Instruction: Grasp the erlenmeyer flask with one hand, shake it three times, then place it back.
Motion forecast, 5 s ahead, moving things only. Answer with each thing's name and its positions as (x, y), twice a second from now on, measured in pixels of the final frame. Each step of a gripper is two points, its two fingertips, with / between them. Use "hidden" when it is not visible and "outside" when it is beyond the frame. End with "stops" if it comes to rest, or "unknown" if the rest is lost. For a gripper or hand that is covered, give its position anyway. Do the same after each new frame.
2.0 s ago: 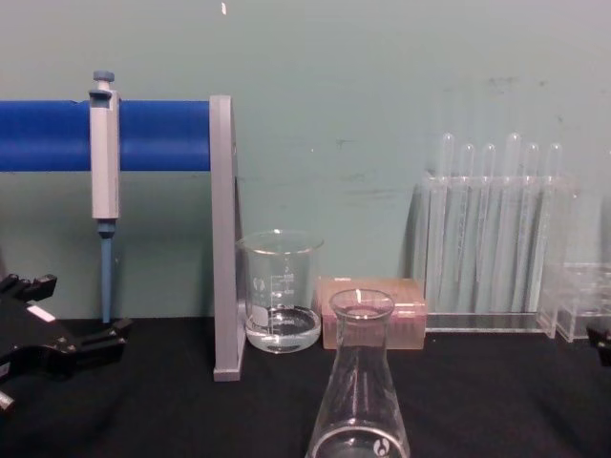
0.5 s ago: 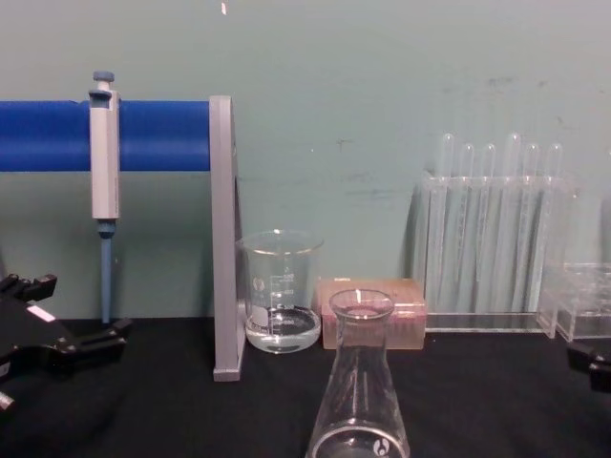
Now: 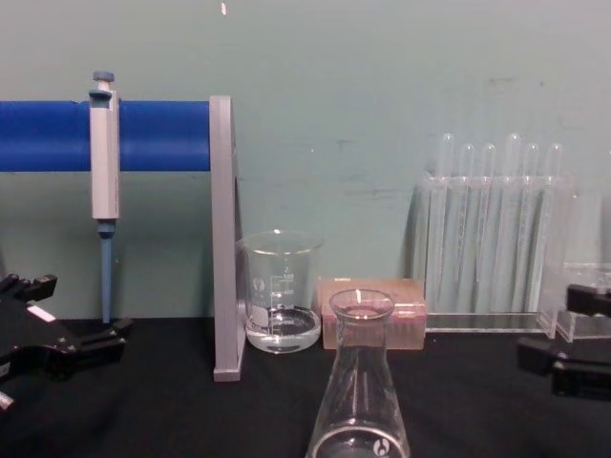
robot's right gripper: (522, 349)/(570, 296) (461, 360)/(502, 304) (403, 361)/(442, 310) (356, 352)/(396, 308) (335, 345)/(375, 304) (324, 349)/(363, 309) (323, 351)/(361, 310) (323, 356)/(361, 314) (323, 355)/(362, 314) (323, 354)/(362, 313) (329, 345)/(353, 319)

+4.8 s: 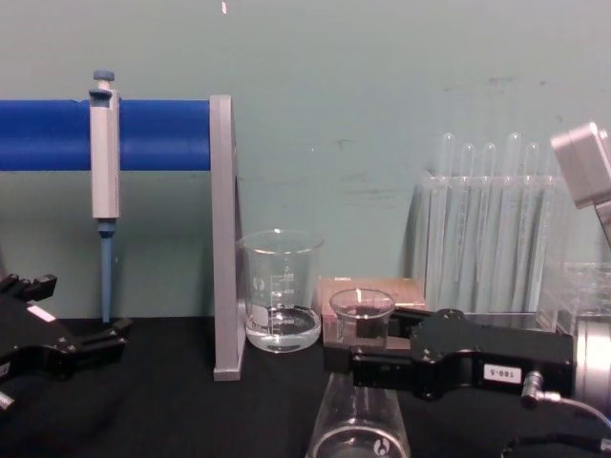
glass erlenmeyer flask: (360, 408) (362, 406) (362, 406) (378, 337) (409, 260) (459, 235) (467, 238) (383, 256) (311, 274) (381, 260) (451, 245)
robot's right gripper: (325, 349)/(357, 316) (333, 342)/(351, 323) (333, 342)/(351, 323) (347, 287)/(369, 275) (387, 185)/(416, 178) (445, 162)/(478, 157) (455, 168)/(488, 163) (362, 182)/(392, 173) (282, 198)/(311, 184) (368, 170)/(399, 161) (510, 159)/(545, 154)

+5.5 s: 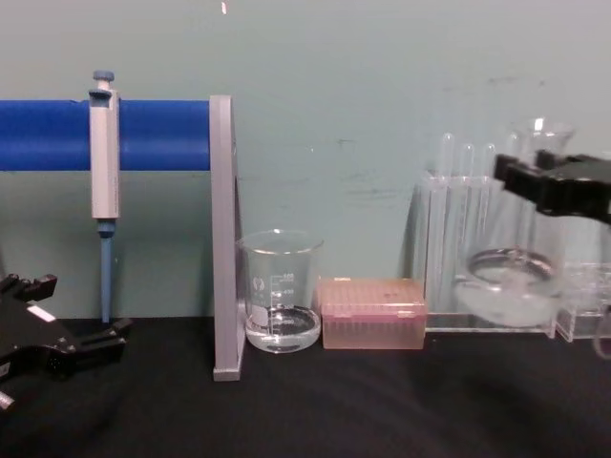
glass erlenmeyer flask: (520, 231) (408, 244) (358, 249) (420, 237) (525, 220) (537, 219) (439, 235) (368, 246) (353, 249) (353, 253) (356, 283)
robot's right gripper: (509, 163)/(544, 157) (382, 173)/(414, 163) (318, 180)/(348, 167) (387, 167)/(418, 157) (508, 154)/(542, 146) (519, 153)/(554, 146) (416, 167)/(448, 157) (339, 174)/(370, 163) (326, 177)/(356, 165) (325, 176)/(355, 163) (328, 206)/(355, 192)

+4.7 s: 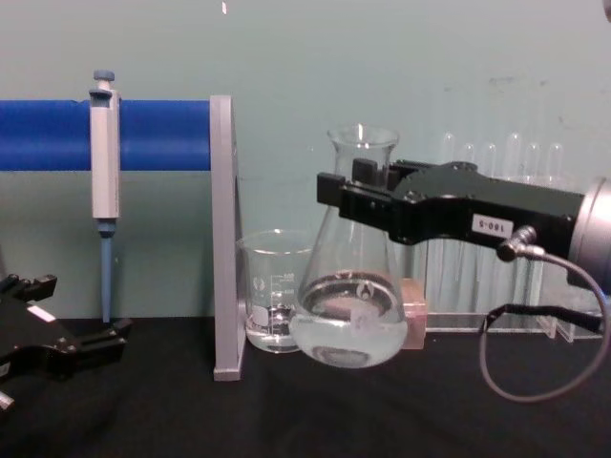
glass erlenmeyer flask: (354, 255) (358, 301) (360, 343) (358, 371) (357, 392) (358, 409) (358, 417) stops
robot's right gripper: (325, 180)/(355, 167) (330, 227)/(356, 212) (330, 275)/(354, 257) (325, 304)/(347, 284) (324, 332)/(346, 310) (323, 352)/(343, 330) (323, 360)/(343, 337) (324, 363)/(344, 342) (324, 364)/(344, 342) (321, 369)/(346, 342) (313, 380)/(357, 333)

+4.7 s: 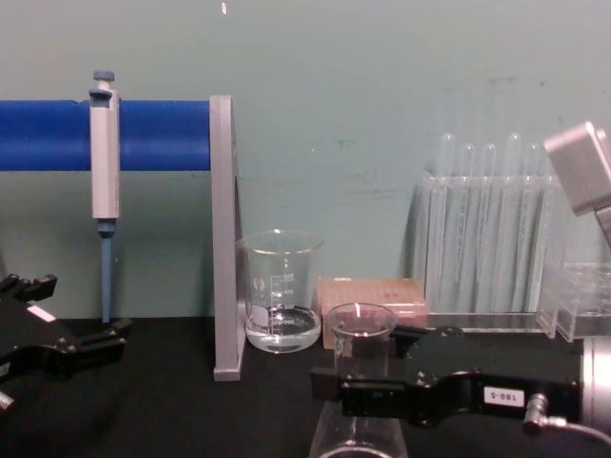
robot's right gripper: (316, 375)/(351, 337) (313, 380)/(357, 333) (314, 380)/(358, 332) (336, 399)/(377, 347) (410, 405)/(444, 352) (476, 286)/(527, 258) (479, 272)/(548, 255) (478, 333)/(547, 318) stops

